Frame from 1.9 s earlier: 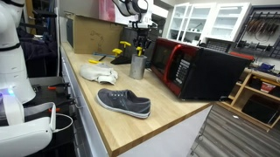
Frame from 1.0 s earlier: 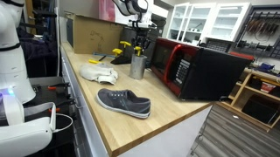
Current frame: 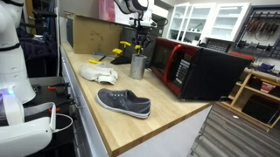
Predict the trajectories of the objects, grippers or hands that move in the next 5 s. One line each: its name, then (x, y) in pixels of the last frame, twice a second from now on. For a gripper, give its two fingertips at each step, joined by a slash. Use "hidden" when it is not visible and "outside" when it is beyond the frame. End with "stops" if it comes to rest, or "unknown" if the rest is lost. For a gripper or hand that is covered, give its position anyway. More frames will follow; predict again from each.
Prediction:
yellow T-handle hex key: (138, 59) (140, 49) (140, 42) (139, 38) (136, 35) (134, 35) (133, 36) (133, 38) (134, 38) (134, 39) (132, 39)
gripper: (140, 53)/(138, 53) (144, 42)/(141, 41) (142, 36)/(139, 36) (140, 31)/(138, 31) (137, 26)/(135, 26) (135, 27)/(133, 26) (135, 28)/(133, 28) (133, 29)/(131, 29) (136, 29)/(134, 29) (135, 29)/(133, 29) (134, 30)/(132, 30)

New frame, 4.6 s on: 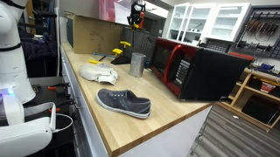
yellow T-handle hex key: (134, 39) (131, 39) (128, 39) (126, 38) (124, 36) (123, 38) (123, 41) (123, 44) (122, 46) stops
black stand with yellow hex keys: (122, 56) (121, 56) (121, 56) (119, 56) (116, 56) stops
gripper: (134, 30)/(133, 30) (134, 30)/(132, 30) (130, 32)/(129, 31) (129, 30)/(127, 30) (126, 28)/(124, 28) (123, 28)/(121, 28) (125, 35)/(123, 34) (125, 38)/(123, 38) (124, 39)/(122, 39) stops

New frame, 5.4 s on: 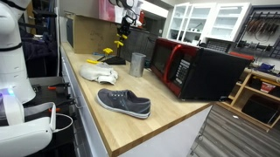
gripper: (122, 40)/(121, 40) (123, 41)/(121, 40) (122, 42)/(121, 42) (123, 45)/(120, 45) (125, 44)/(118, 44) (127, 43)/(119, 42) (129, 45)/(121, 44) (131, 45)/(122, 46) (131, 45)/(123, 46) (136, 45)/(128, 46) (136, 41)/(127, 41)

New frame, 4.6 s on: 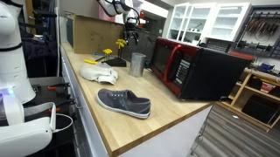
gripper: (136, 44)/(129, 46) (134, 40)/(125, 39) (128, 37)/(123, 36) (125, 38)/(125, 38) (125, 40)/(125, 40) (124, 40)/(124, 40) (123, 40)/(123, 40) (123, 40)/(123, 40) (123, 40)/(123, 40) (124, 39)/(124, 39) (127, 27)/(126, 27)

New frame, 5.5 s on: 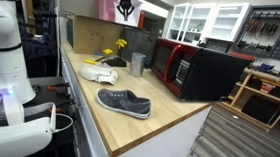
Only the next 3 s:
gripper: (127, 21)/(126, 21) (134, 21)/(127, 20) (136, 19)/(125, 18) (125, 19)/(116, 18) (120, 18)/(112, 17) (116, 13)/(108, 12) (114, 13)/(106, 13)

